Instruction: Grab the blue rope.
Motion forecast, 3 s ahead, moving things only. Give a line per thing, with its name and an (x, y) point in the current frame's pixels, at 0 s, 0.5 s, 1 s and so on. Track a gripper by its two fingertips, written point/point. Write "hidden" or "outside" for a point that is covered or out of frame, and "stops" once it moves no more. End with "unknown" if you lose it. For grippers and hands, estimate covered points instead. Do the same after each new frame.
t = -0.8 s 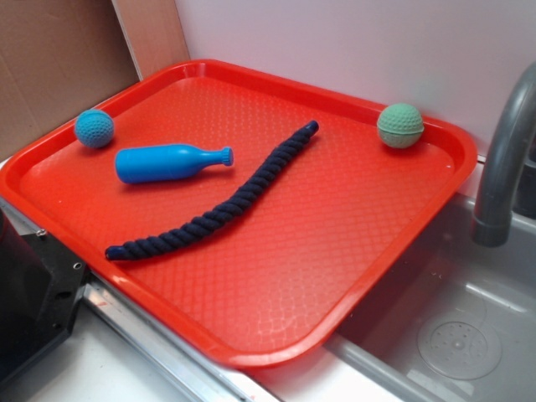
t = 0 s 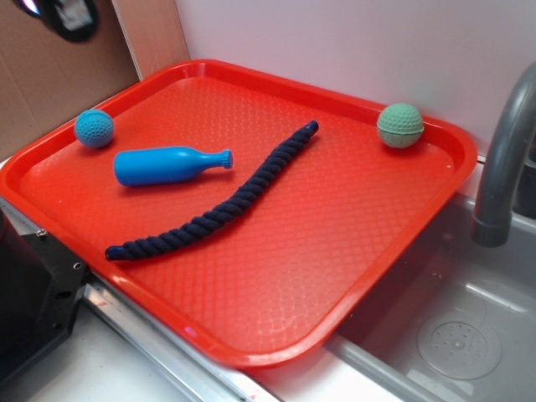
dark blue rope: (228, 209) (228, 209) (228, 209) (229, 209) (237, 209) (218, 144) (181, 35)
robot's right gripper: (56, 8)/(88, 24) (166, 83)/(187, 105) (216, 147)/(230, 189) (230, 198)/(240, 244) (238, 219)/(244, 244) (210, 183)/(216, 199) (180, 24)/(196, 32)

